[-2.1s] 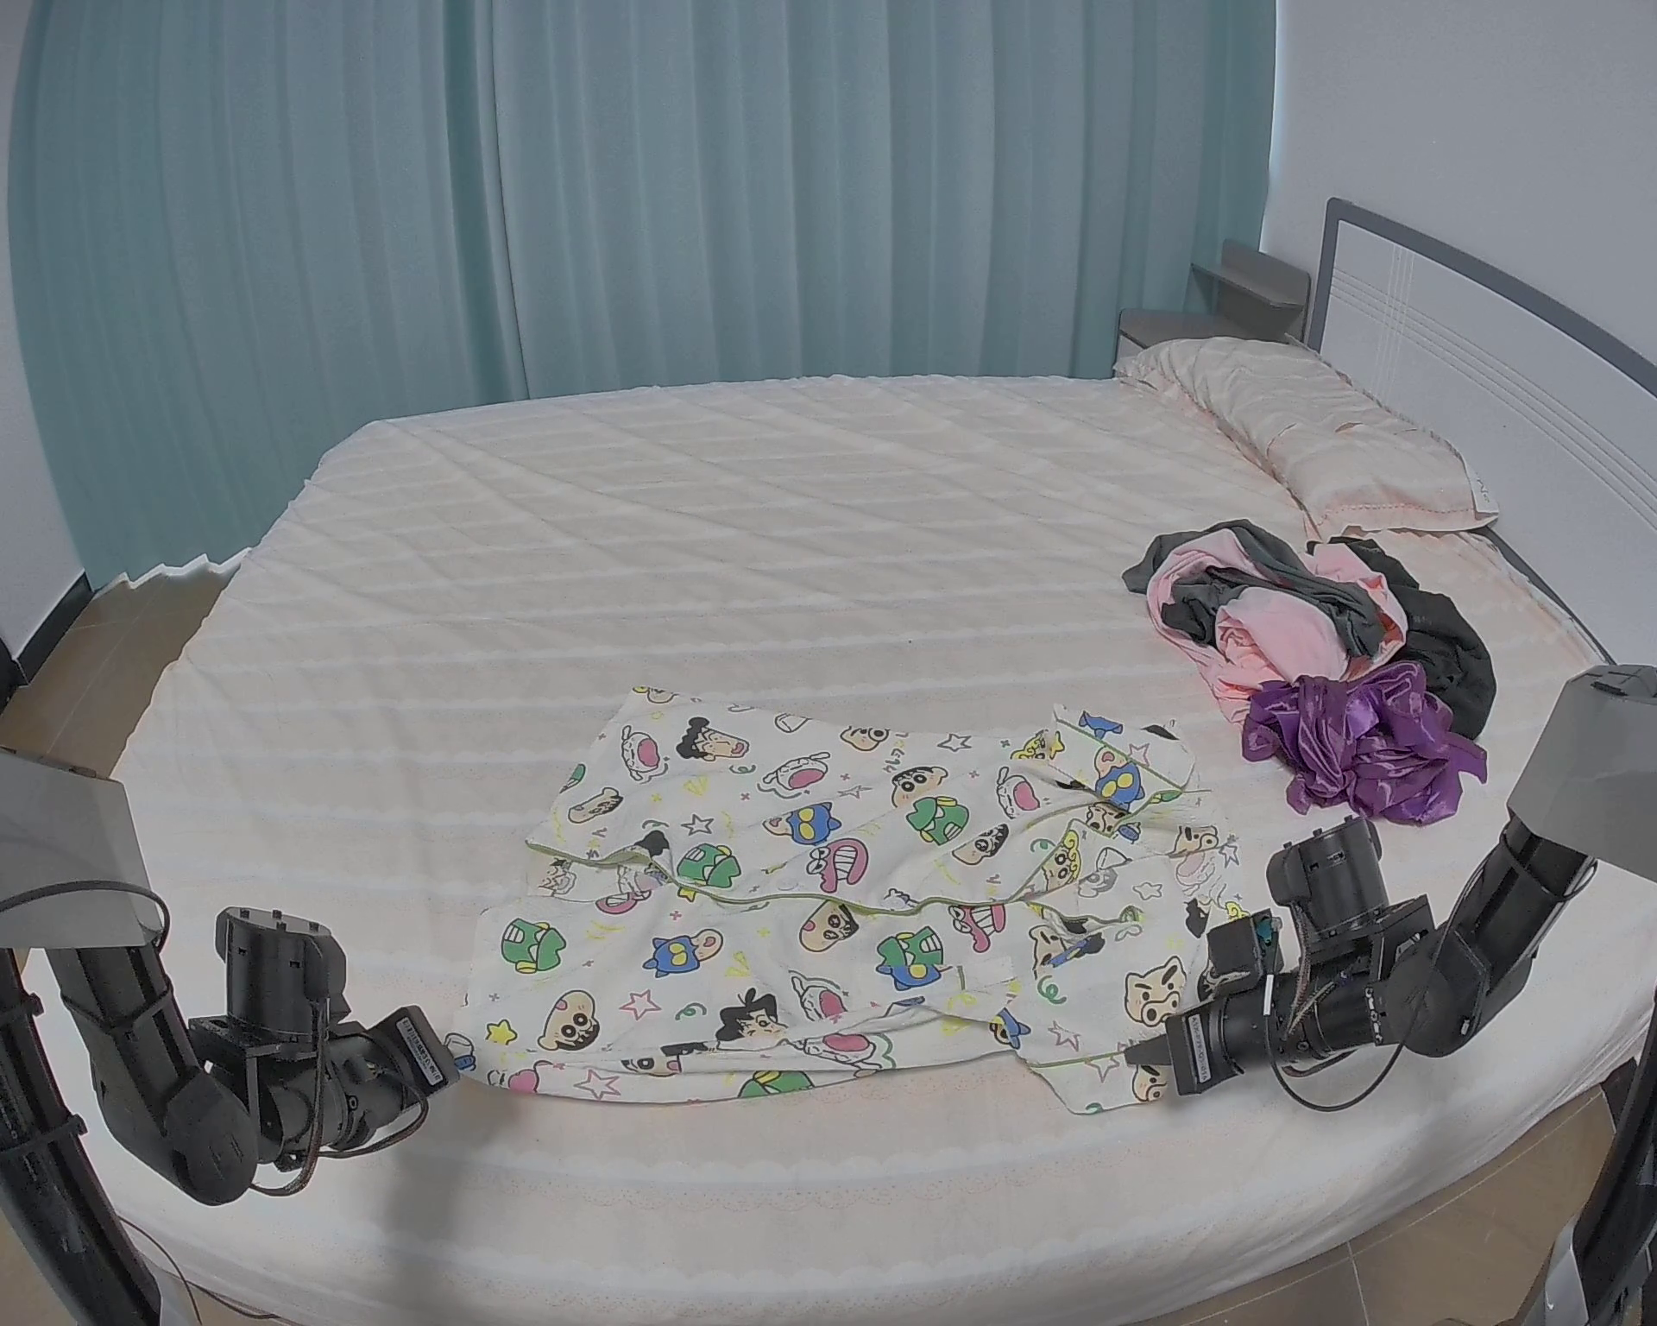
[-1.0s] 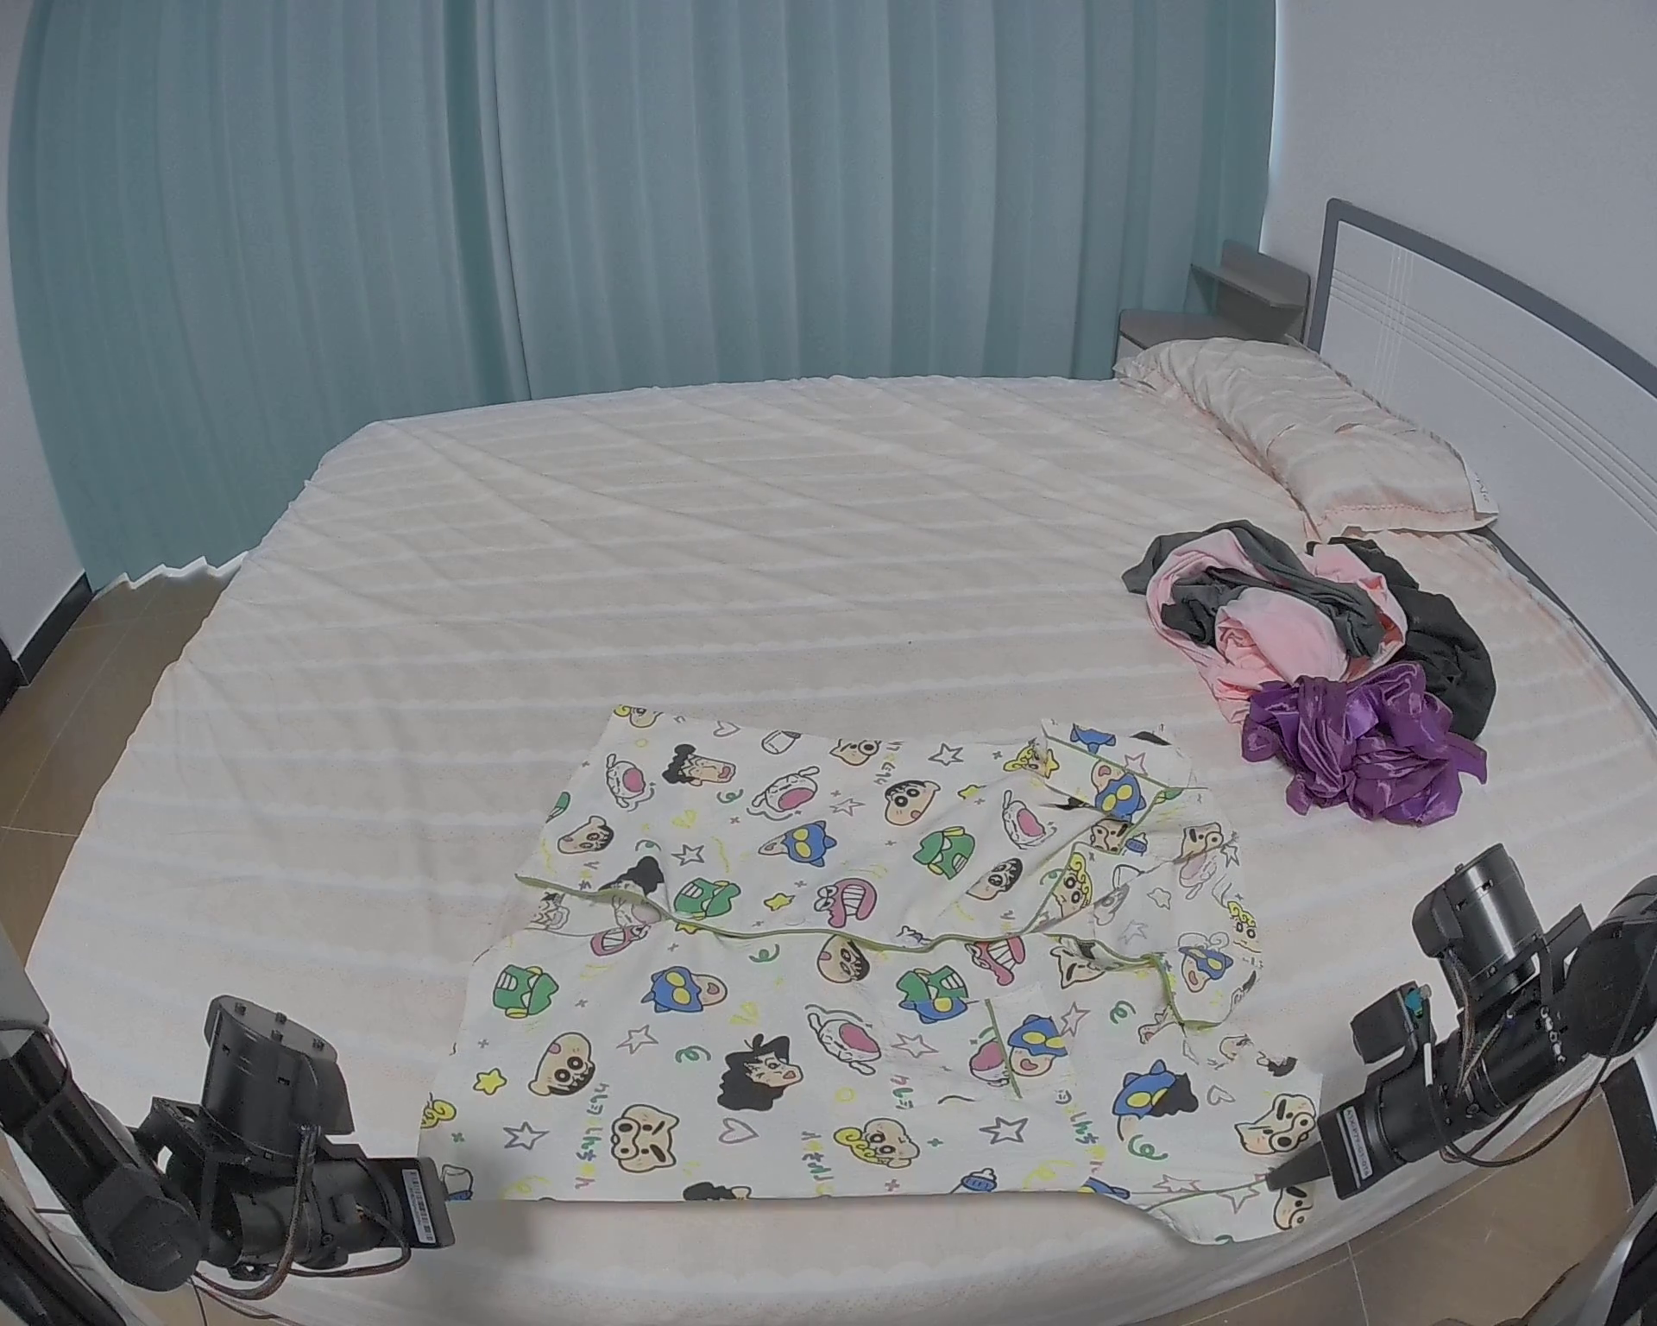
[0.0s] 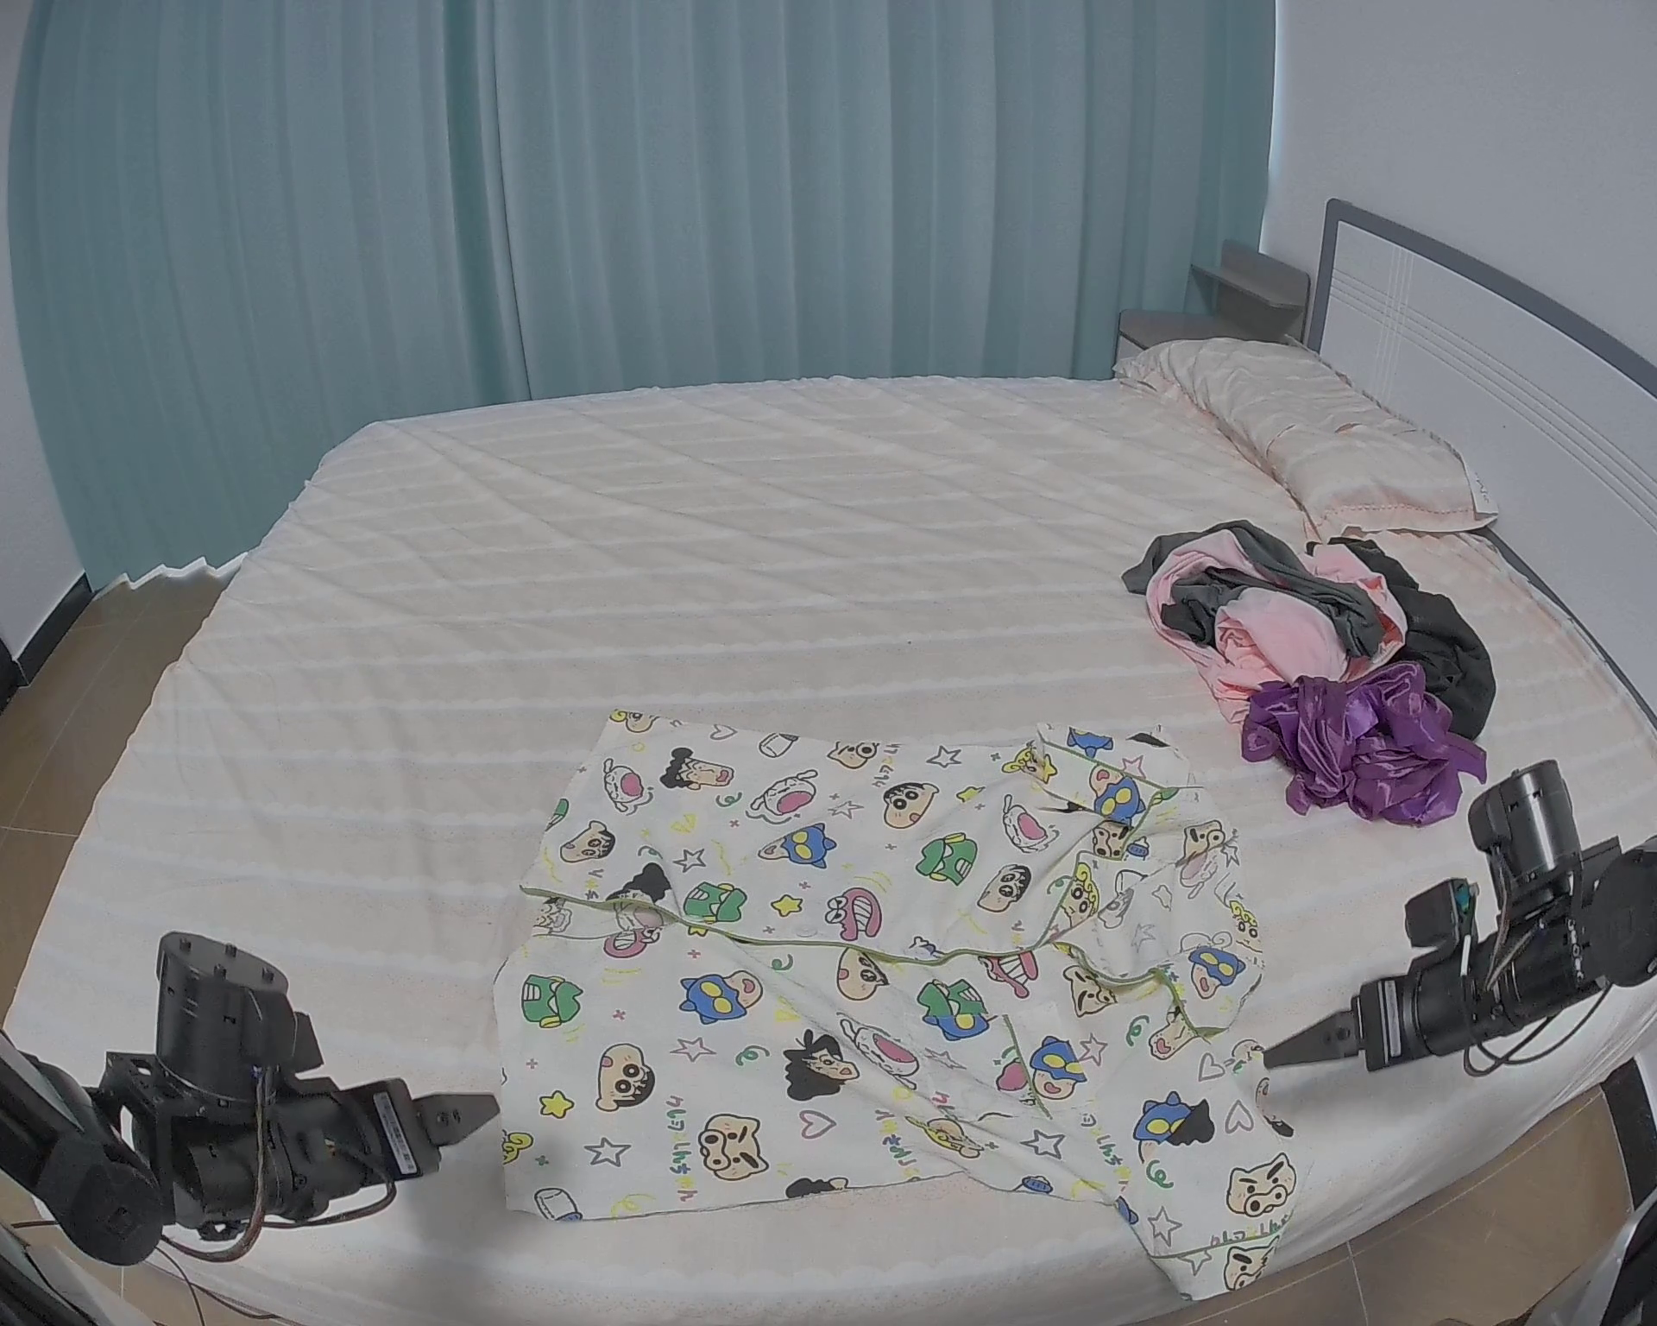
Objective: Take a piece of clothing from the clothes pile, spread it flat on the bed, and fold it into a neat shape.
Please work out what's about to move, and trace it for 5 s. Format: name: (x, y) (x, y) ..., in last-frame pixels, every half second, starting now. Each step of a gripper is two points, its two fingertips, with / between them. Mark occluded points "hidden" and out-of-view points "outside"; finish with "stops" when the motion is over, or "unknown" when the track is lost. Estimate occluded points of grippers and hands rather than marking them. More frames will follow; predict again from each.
white cartoon-print pajama shirt: (896, 979) (896, 979) (896, 979) (896, 979) (898, 979) (909, 976) (924, 972) (929, 971) (929, 971) (927, 974) (916, 984)
robot's left gripper: (378, 1132)/(490, 1109) (440, 1058)/(533, 994) (454, 1075)/(542, 1009) (456, 1081)/(544, 1015) (455, 1081)/(544, 1016) (459, 1091)/(548, 1028) (463, 1104)/(554, 1042) (470, 1133)/(562, 1076) (485, 1189)/(583, 1149) (521, 1200)/(527, 1198) (486, 1233)/(493, 1233)
robot's right gripper: (1268, 1061)/(1357, 1044) (1230, 926)/(1310, 949) (1204, 884)/(1268, 925) (1200, 874)/(1257, 915) (1234, 908)/(1237, 911) (1298, 879)/(1301, 882) (1331, 856)/(1333, 859) (1315, 824)/(1362, 878) (1321, 807)/(1369, 862) stops

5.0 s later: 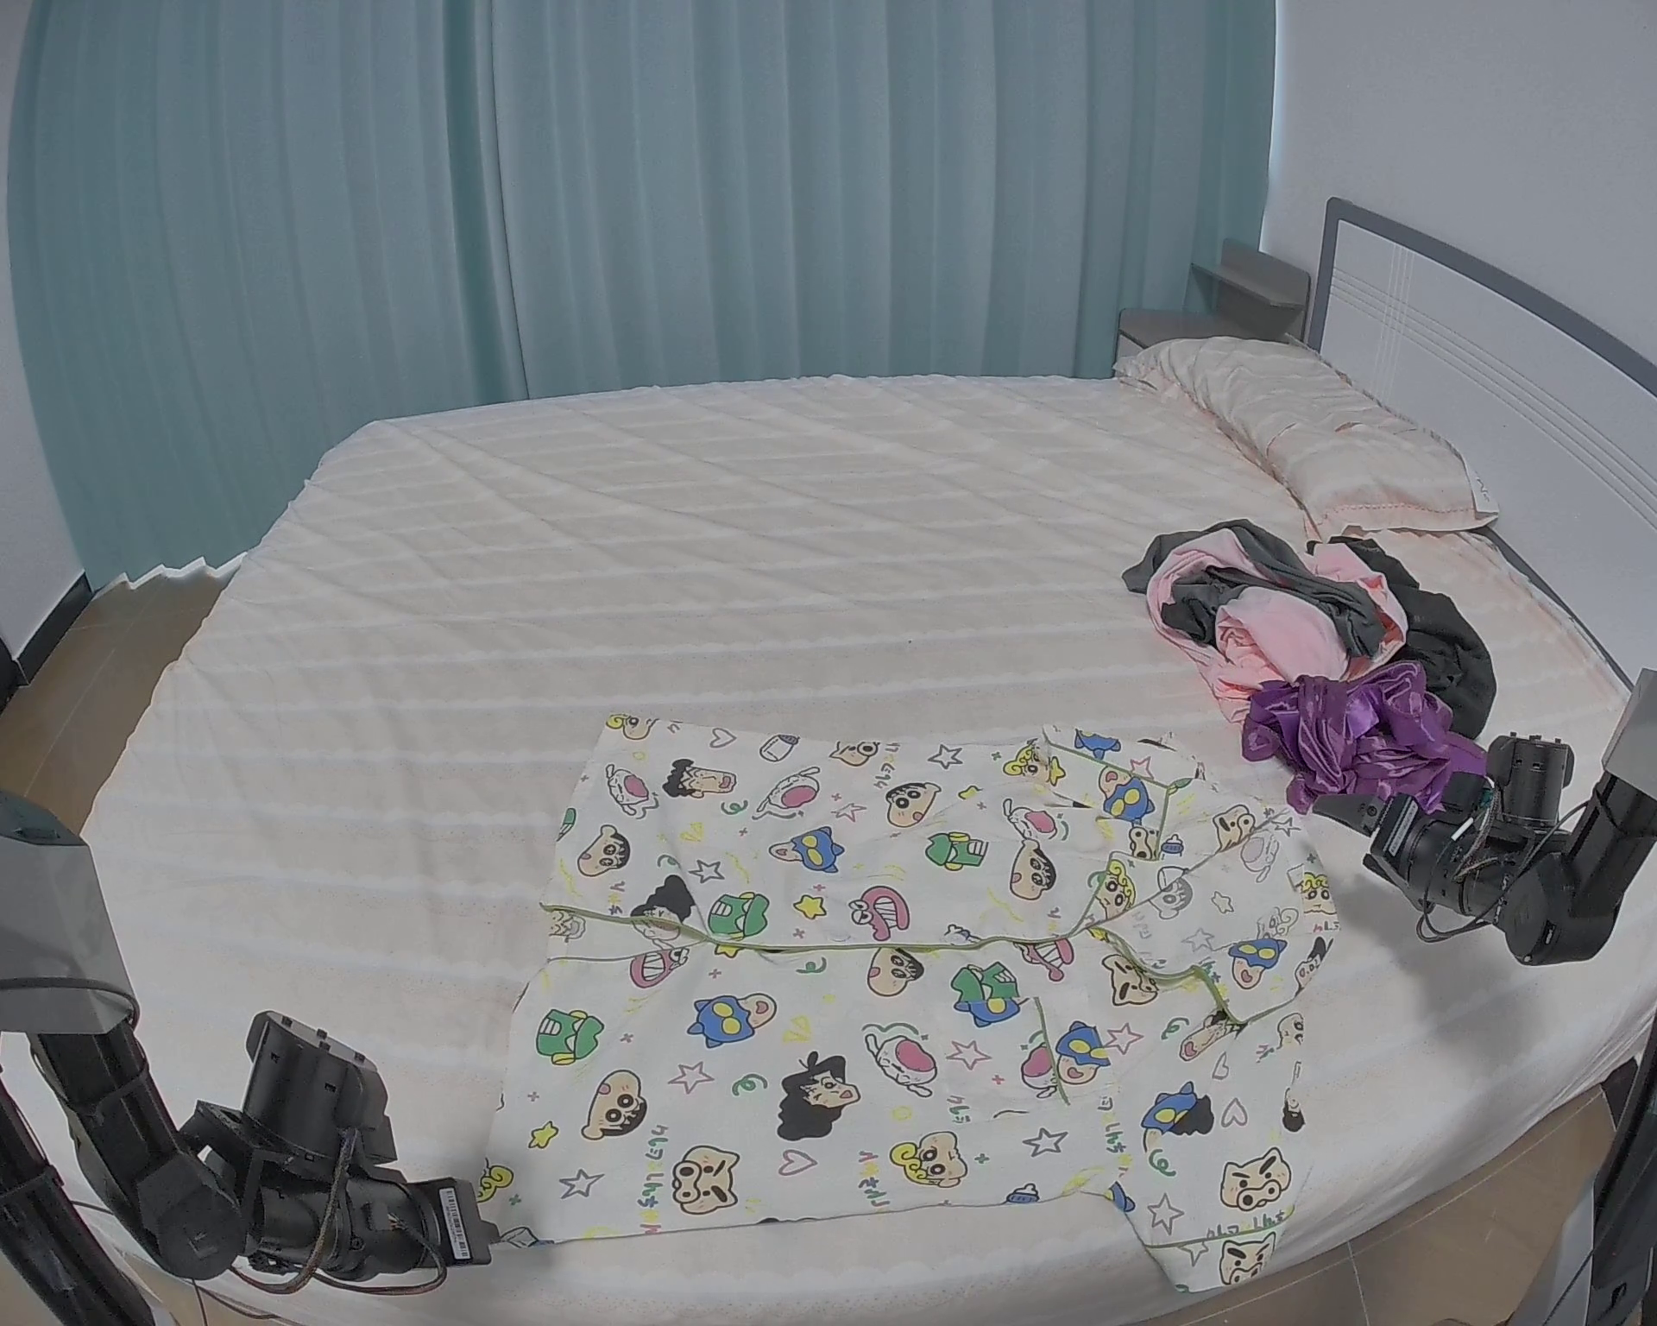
white cartoon-print pajama shirt: (916, 984) (904, 994) (906, 994) (903, 995) (888, 997) (841, 993) (831, 1006) (831, 1010) (831, 1023) (834, 1041) (834, 1041)
robot's left gripper: (486, 1233)/(493, 1233) (461, 1262)/(467, 1262) (403, 1241)/(518, 1237) (395, 1145)/(486, 1090) (404, 1136)/(487, 1070) (411, 1136)/(488, 1059) (409, 1131)/(485, 1052) (411, 1138)/(489, 1061) (415, 1137)/(491, 1059) (416, 1146)/(494, 1069) (417, 1148)/(495, 1072)
robot's right gripper: (1321, 805)/(1368, 859) (1324, 800)/(1371, 855) (1307, 776)/(1352, 840) (1225, 764)/(1282, 834) (1151, 738)/(1216, 808) (1116, 734)/(1184, 804) (1070, 733)/(1138, 808) (1012, 779)/(1087, 847) (998, 789)/(1074, 854) (991, 803)/(1070, 866) (989, 774)/(1067, 839)

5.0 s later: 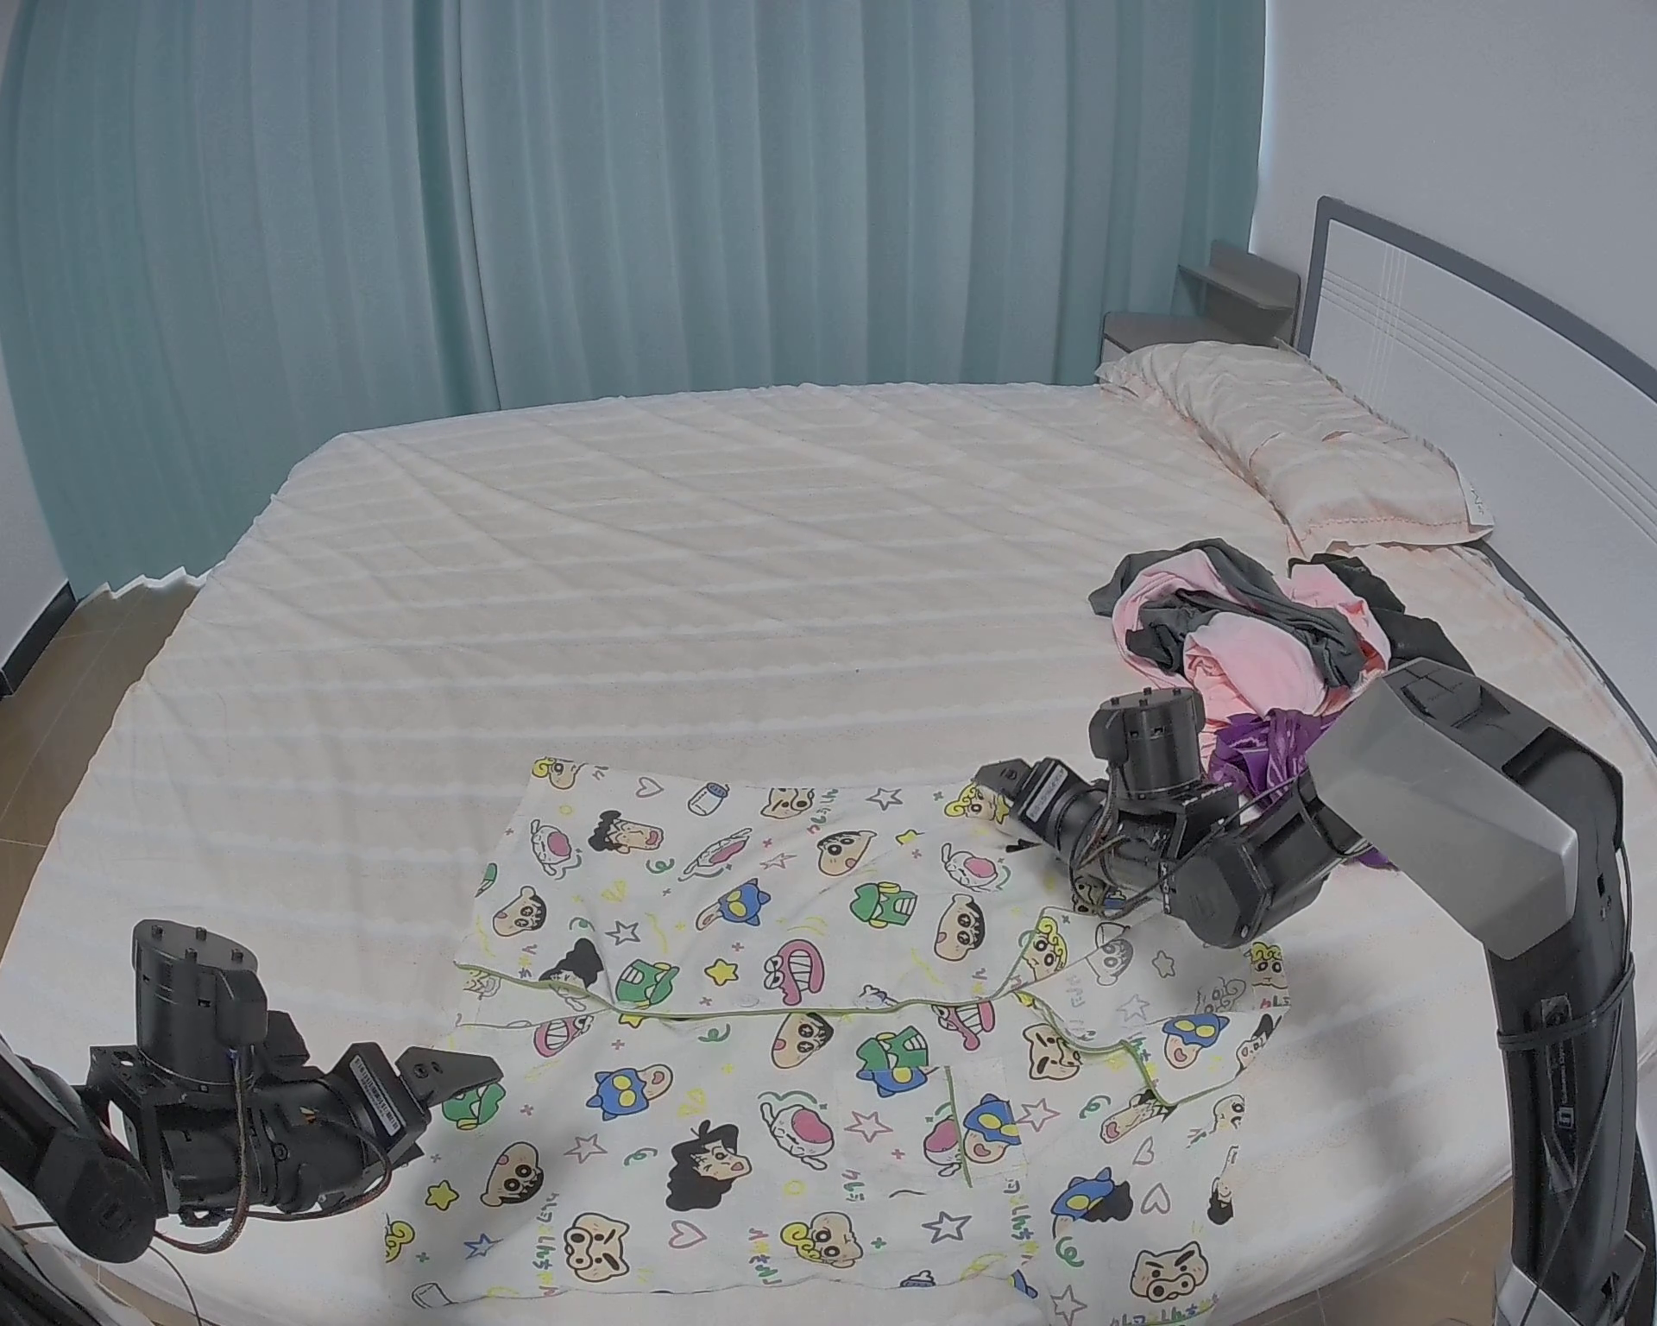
robot's right gripper: (989, 774)/(1067, 839) (1037, 653)/(1106, 720) (1045, 662)/(1115, 724) (976, 683)/(1052, 743) (880, 740)/(970, 794) (889, 761)/(978, 813) (908, 680)/(991, 736) (954, 747)/(1037, 798) (980, 655)/(1069, 701) (1029, 692)/(1123, 711) (1039, 714)/(1128, 741)

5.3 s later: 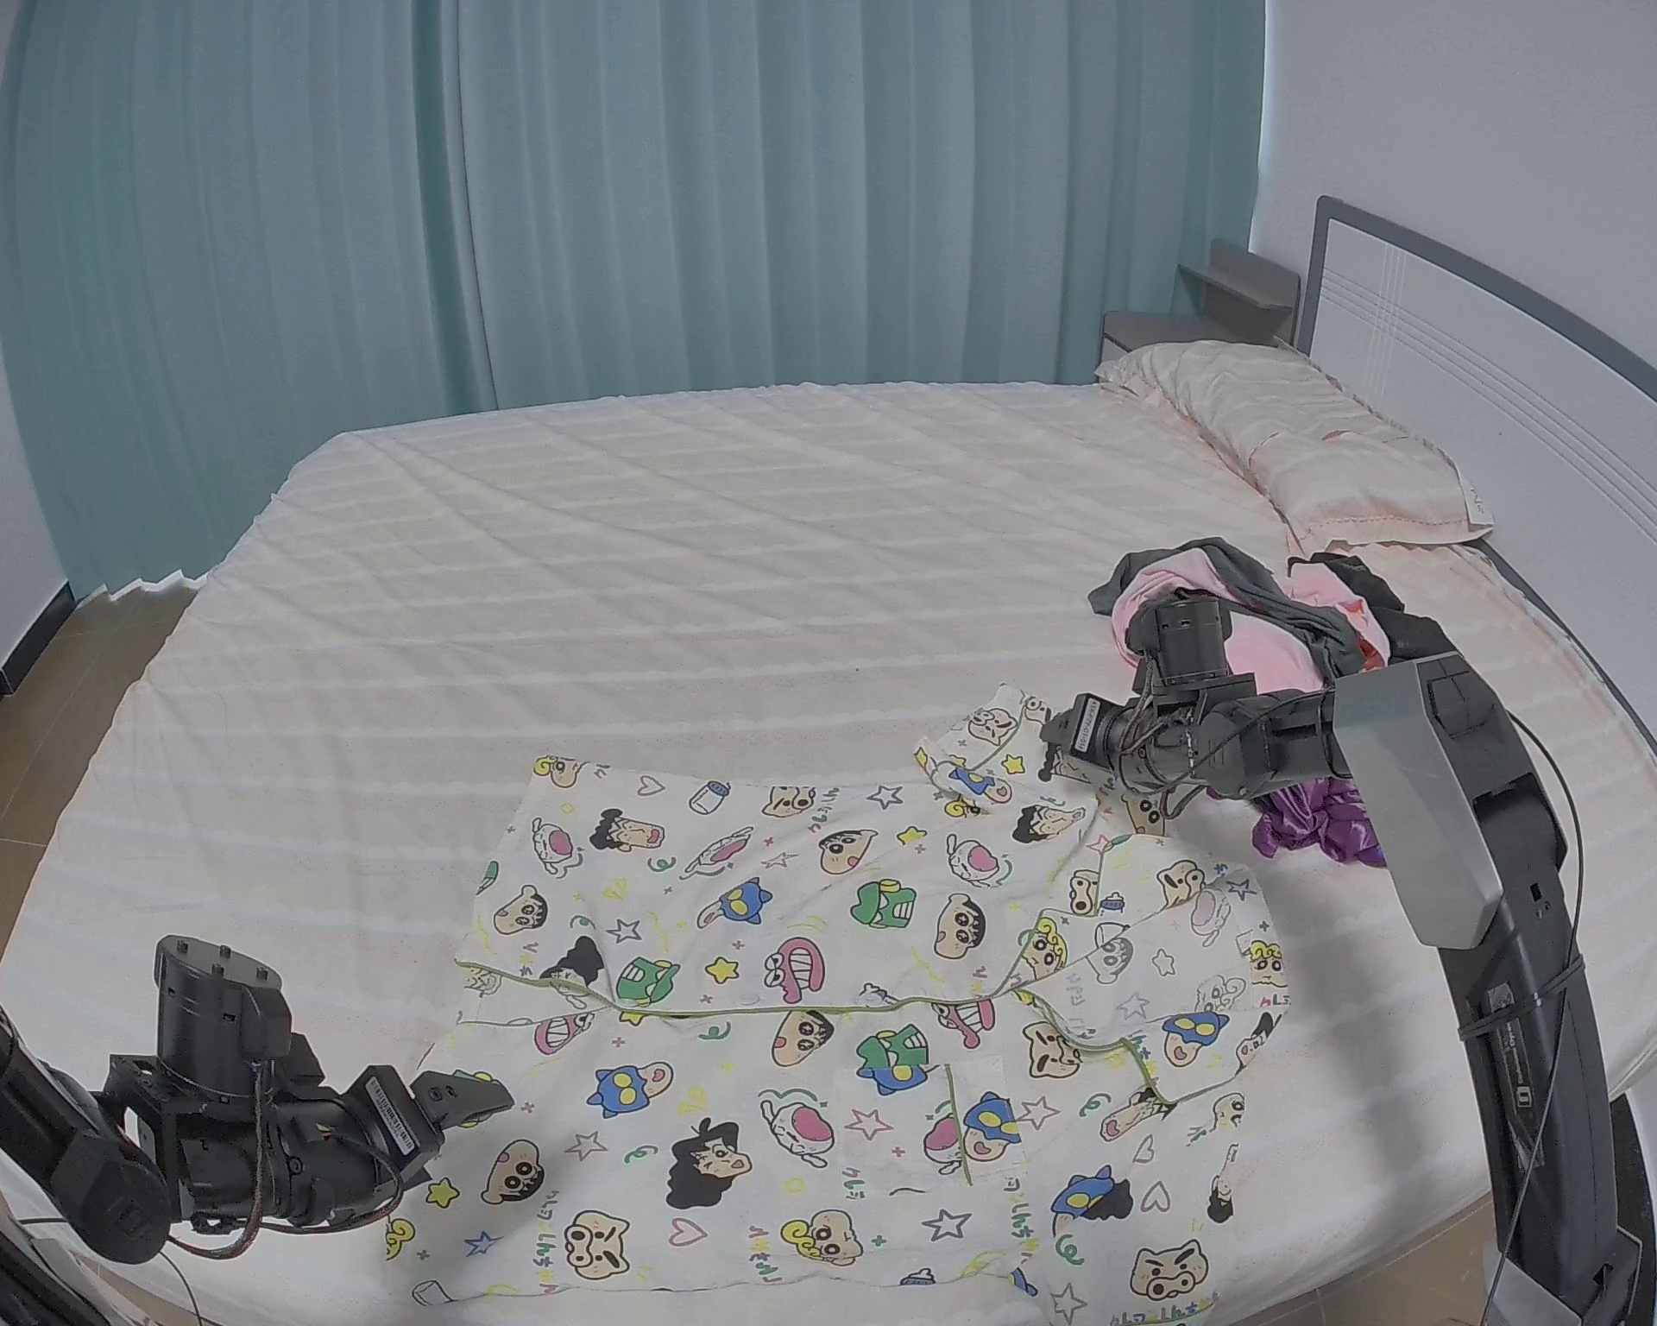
robot's left gripper: (425, 1173)/(506, 1100) (426, 1176)/(509, 1104) (428, 1177)/(511, 1106) (428, 1174)/(510, 1103) (428, 1175)/(510, 1103) (428, 1172)/(510, 1100) (419, 1063)/(490, 975) (437, 968)/(501, 875) (456, 926)/(523, 846) (454, 965)/(527, 891) (483, 945)/(497, 931)
robot's right gripper: (1051, 731)/(1114, 757) (1117, 746)/(1122, 748) (1148, 734)/(1152, 736) (1153, 718)/(1177, 734) (1098, 750)/(1177, 802) (1100, 745)/(1184, 793) (1158, 712)/(1245, 759) (1188, 764)/(1270, 812) (1268, 801)/(1317, 875) (1288, 839)/(1334, 915) (1282, 853)/(1329, 929)

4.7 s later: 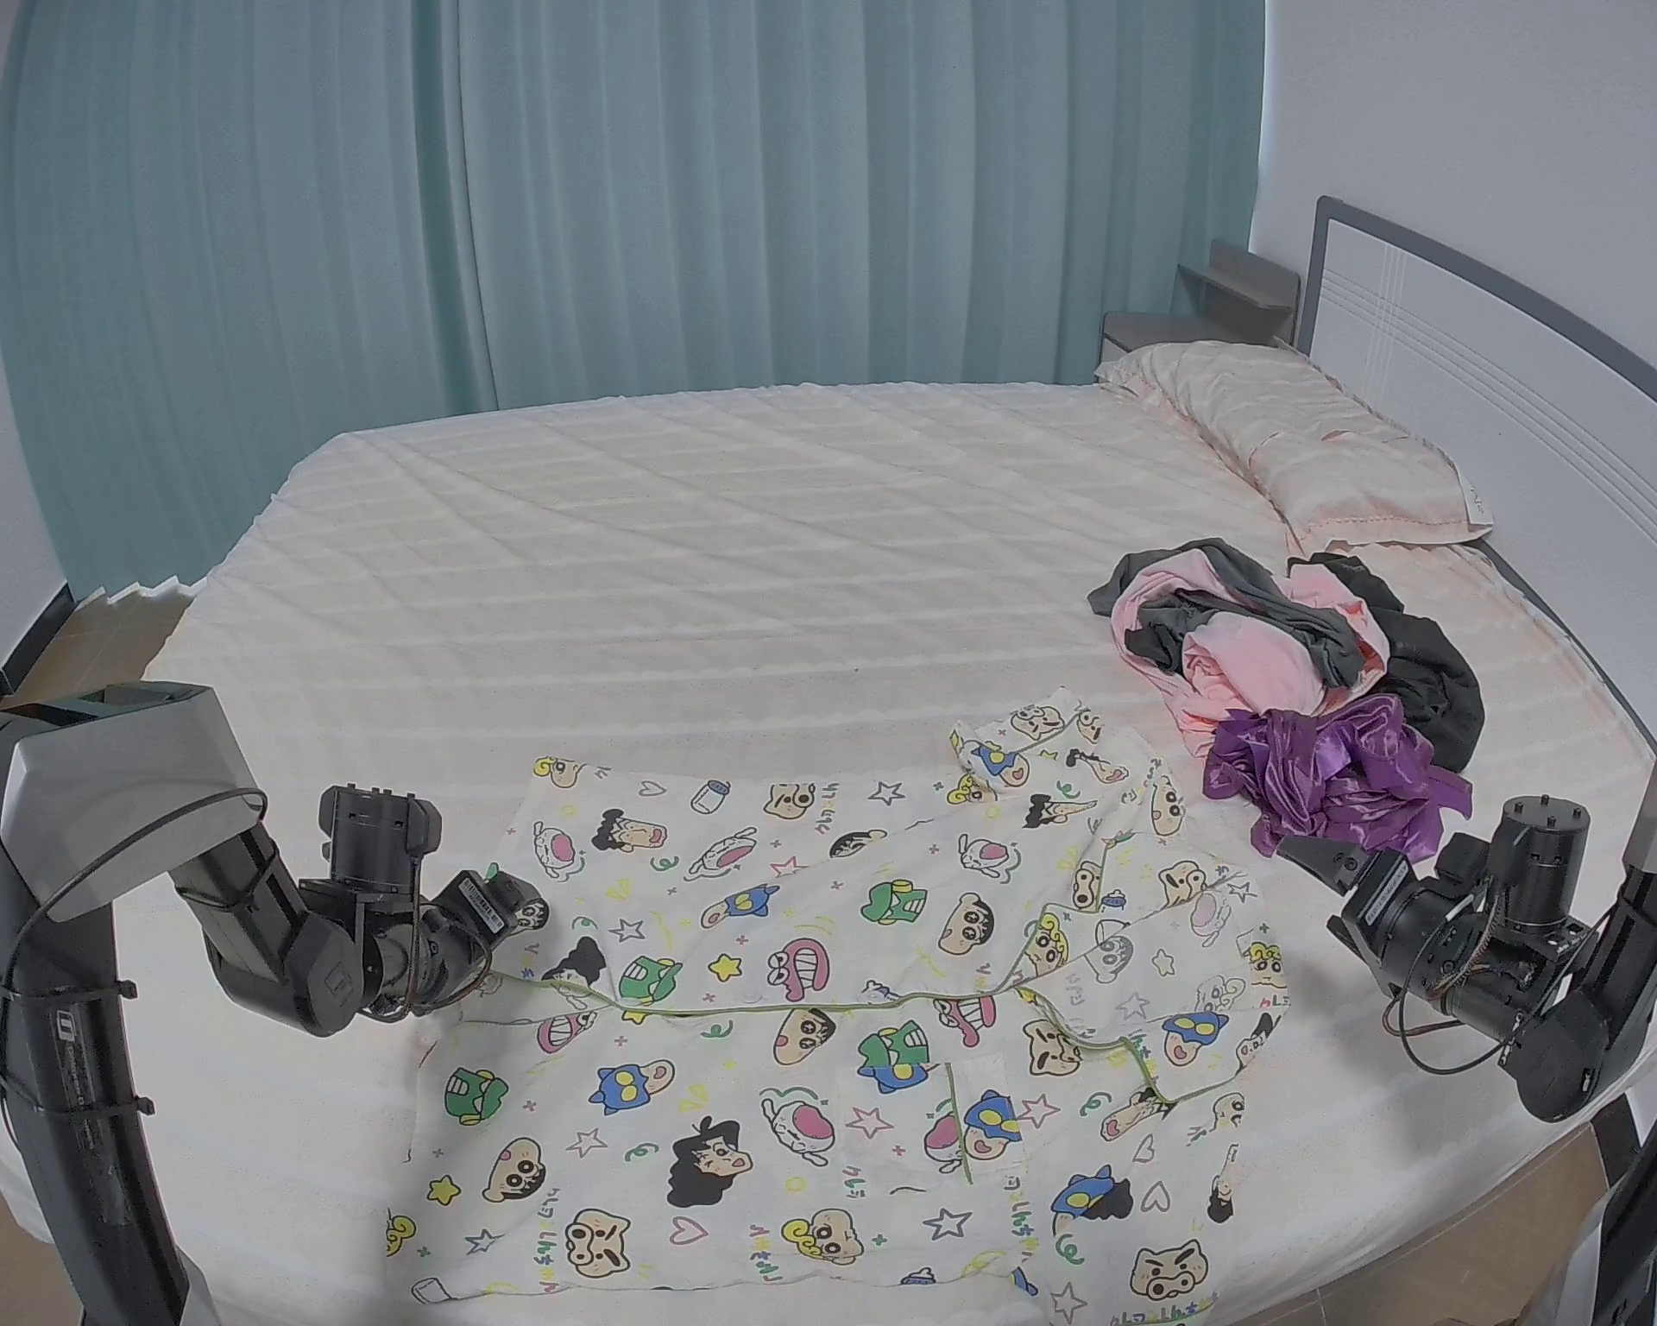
robot's left gripper: (459, 973)/(535, 899) (475, 944)/(480, 940) (458, 956)/(463, 952) (429, 962)/(483, 916) (414, 971)/(493, 916) (401, 1025)/(484, 1002) (417, 1055)/(503, 1036) (444, 1043)/(453, 1042) (435, 1008)/(440, 1007) (424, 986)/(428, 985) (415, 993)/(438, 984)
robot's right gripper: (1286, 844)/(1333, 920) (1281, 854)/(1328, 930) (1280, 860)/(1327, 934) (1278, 863)/(1326, 937) (1278, 863)/(1326, 937) (1275, 868)/(1323, 941) (1275, 869)/(1322, 942) (1275, 869)/(1322, 942) (1274, 871)/(1321, 944) (1272, 874)/(1320, 947) (1271, 884)/(1321, 955)

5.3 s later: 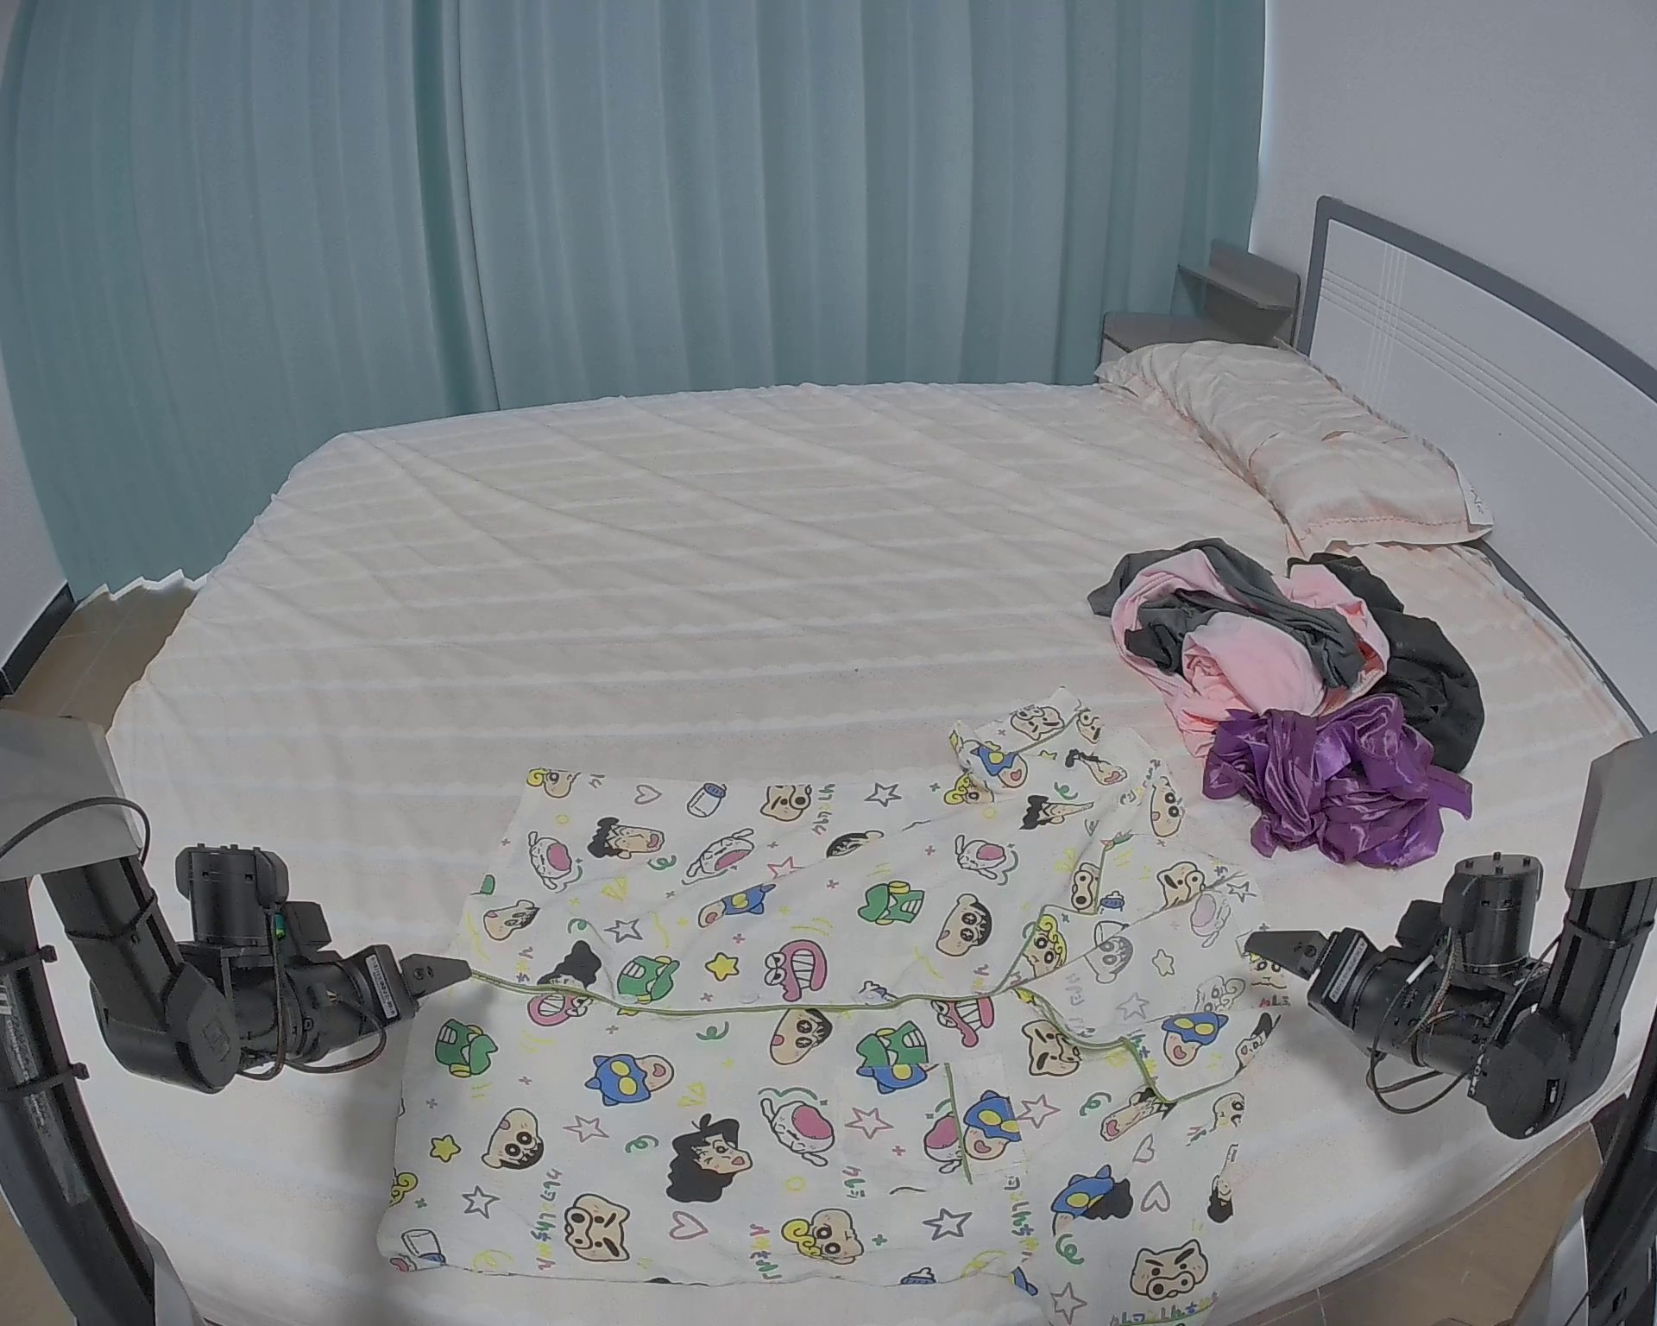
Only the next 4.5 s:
robot's left gripper: (385, 1007)/(465, 971) (385, 1006)/(464, 969) (383, 1003)/(461, 965) (386, 940)/(458, 883) (462, 815)/(532, 758) (500, 828)/(567, 778) (499, 828)/(569, 784) (529, 818)/(551, 804) (512, 813)/(516, 810) (485, 801)/(490, 798)
robot's right gripper: (1254, 939)/(1314, 996) (1266, 953)/(1283, 970) (1309, 948)/(1312, 952) (1286, 917)/(1339, 976) (1275, 921)/(1332, 981) (1261, 931)/(1320, 989) stops

